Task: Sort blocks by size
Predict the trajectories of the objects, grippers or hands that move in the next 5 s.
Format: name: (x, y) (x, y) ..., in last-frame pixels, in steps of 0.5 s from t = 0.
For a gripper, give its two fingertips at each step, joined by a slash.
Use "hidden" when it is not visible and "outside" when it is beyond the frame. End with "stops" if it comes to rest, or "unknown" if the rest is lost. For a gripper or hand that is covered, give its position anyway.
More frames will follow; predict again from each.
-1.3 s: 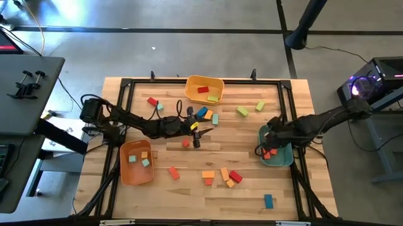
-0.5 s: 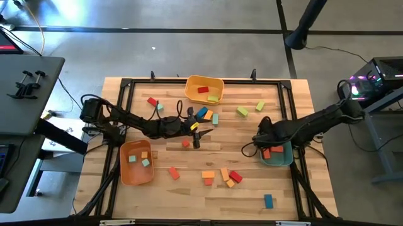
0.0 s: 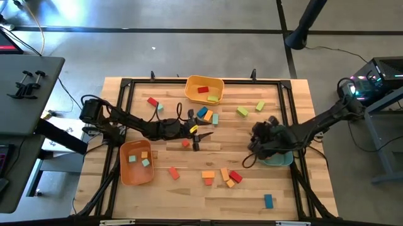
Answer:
long blue block: (268, 201) (268, 201) (268, 201) (268, 201) hidden (268, 201) (268, 201) (262, 197) (238, 182) (224, 174) (219, 159)
robot's left gripper: (212, 124)/(213, 132) (212, 144)/(212, 152) (199, 153)/(199, 161) (192, 151)/(193, 159) (193, 150)/(194, 158) (193, 151)/(194, 159) (195, 149)/(196, 157) (195, 150)/(196, 158) (210, 163)/(209, 172) (220, 159)/(219, 169) (205, 143)/(205, 156)
robot's right gripper: (249, 132)/(254, 126) (223, 142)/(226, 135) (217, 165)/(218, 157) (227, 180)/(227, 172) (261, 198)/(265, 192) (269, 197)/(274, 193) (265, 206)/(275, 200) (268, 202)/(272, 200) (236, 183)/(238, 178) (220, 179)/(221, 173) (221, 160)/(222, 155)

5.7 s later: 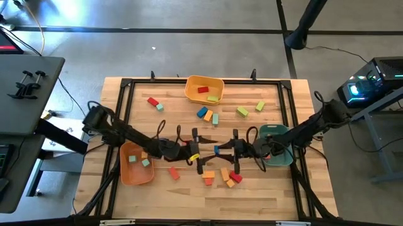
long blue block: (217, 150) (217, 151) (209, 138) hidden hidden hidden (195, 92) stops
robot's left gripper: (218, 142)/(220, 154) (220, 149)/(221, 157) (214, 143)/(215, 147) (205, 86)/(207, 89) (196, 80)/(200, 85) (200, 83)/(203, 89) (205, 121)/(207, 129) (202, 136)/(202, 144) (189, 139)/(190, 148) (186, 148)/(187, 157) (188, 149)/(188, 159)
robot's right gripper: (215, 155)/(215, 149) (215, 155)/(215, 150) (219, 152)/(222, 142) (221, 152)/(226, 142) (221, 153)/(226, 142) (222, 155)/(227, 144) (224, 156)/(229, 145) (224, 155)/(229, 144) (223, 165)/(225, 151) (234, 180)/(235, 166) (246, 187)/(249, 175)

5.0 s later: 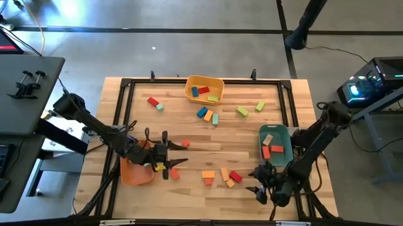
long red block: (236, 176) (236, 176) (236, 176) hidden (236, 176) (236, 176) hidden hidden (242, 177) (245, 178) (248, 179)
small orange cube: (230, 183) (230, 183) (230, 183) hidden (230, 183) (230, 183) (229, 182) (228, 180) (224, 178) (220, 178) (216, 178)
long orange block: (225, 174) (225, 174) (225, 174) hidden (225, 174) (225, 174) (225, 174) (219, 173) (210, 171) hidden hidden
robot's left gripper: (188, 149)/(188, 159) (193, 157)/(193, 167) (197, 177)/(196, 187) (196, 172)/(196, 181) (196, 169)/(197, 178) (197, 168)/(198, 176) (197, 168)/(198, 176) (203, 172)/(202, 179) (210, 167)/(209, 175) (211, 161)/(211, 169) (209, 166)/(210, 169)
robot's right gripper: (246, 187)/(249, 175) (240, 187)/(241, 174) (217, 181)/(217, 167) (212, 189)/(209, 177) (235, 192)/(231, 180) (232, 190)/(229, 178) (230, 190)/(229, 184) (215, 178)/(214, 172) (208, 172)/(207, 167) (208, 173)/(206, 166) (207, 169)/(206, 162)

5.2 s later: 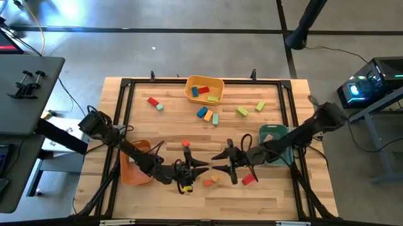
robot's left gripper: (209, 164)/(209, 168) (213, 168)/(211, 177) (217, 170)/(216, 180) (215, 173)/(216, 183) (218, 173)/(218, 176) (200, 142)/(201, 145) (155, 146)/(157, 149) (134, 154)/(137, 157) (132, 156)/(138, 162) (179, 171)/(177, 180) (188, 172)/(183, 180)
robot's right gripper: (212, 167)/(211, 159) (232, 169)/(233, 162) (234, 171)/(235, 163) (237, 173)/(238, 165) (237, 172)/(238, 164) (233, 168)/(235, 161) (231, 169)/(233, 162) stops

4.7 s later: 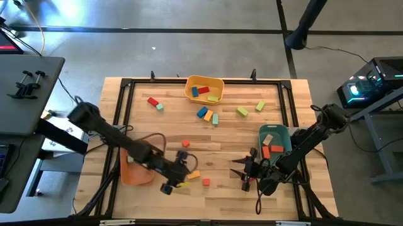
robot's left gripper: (190, 173)/(187, 181) (180, 171)/(174, 179) (178, 170)/(174, 175) (196, 140)/(195, 143) (204, 90)/(205, 92) (198, 86)/(201, 91) (199, 91)/(203, 98) (209, 149)/(209, 157) (209, 161)/(209, 169) stops
robot's right gripper: (230, 169)/(232, 161) (230, 169)/(232, 162) (230, 169)/(232, 162) (230, 169)/(232, 162) (229, 168)/(231, 161) (227, 165)/(229, 158) (227, 165)/(229, 158) (225, 167)/(227, 160) (225, 184)/(224, 177) (243, 190)/(240, 181) (251, 185)/(246, 174)

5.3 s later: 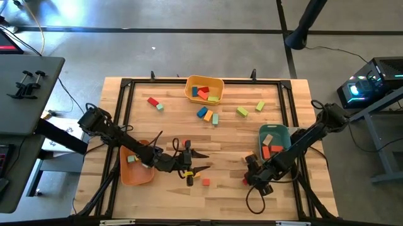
long red block: (248, 180) (242, 167) hidden hidden hidden hidden hidden hidden hidden hidden hidden
long red block: (152, 102) (152, 102) (152, 102) (152, 102) (152, 102) hidden hidden (152, 102) hidden hidden (170, 95)
robot's left gripper: (209, 158)/(210, 166) (209, 158)/(210, 166) (209, 158)/(210, 166) (206, 153)/(208, 161) (183, 134)/(187, 139) (161, 106)/(166, 110) (157, 100)/(164, 105) (149, 99)/(157, 101) (148, 99)/(156, 99) (158, 95)/(165, 95) (170, 89)/(174, 94)
robot's right gripper: (252, 182)/(249, 174) (244, 170)/(244, 164) (275, 145)/(279, 142) (273, 148)/(280, 142) (266, 136)/(274, 129) (240, 141)/(246, 132) (234, 148)/(239, 139) stops

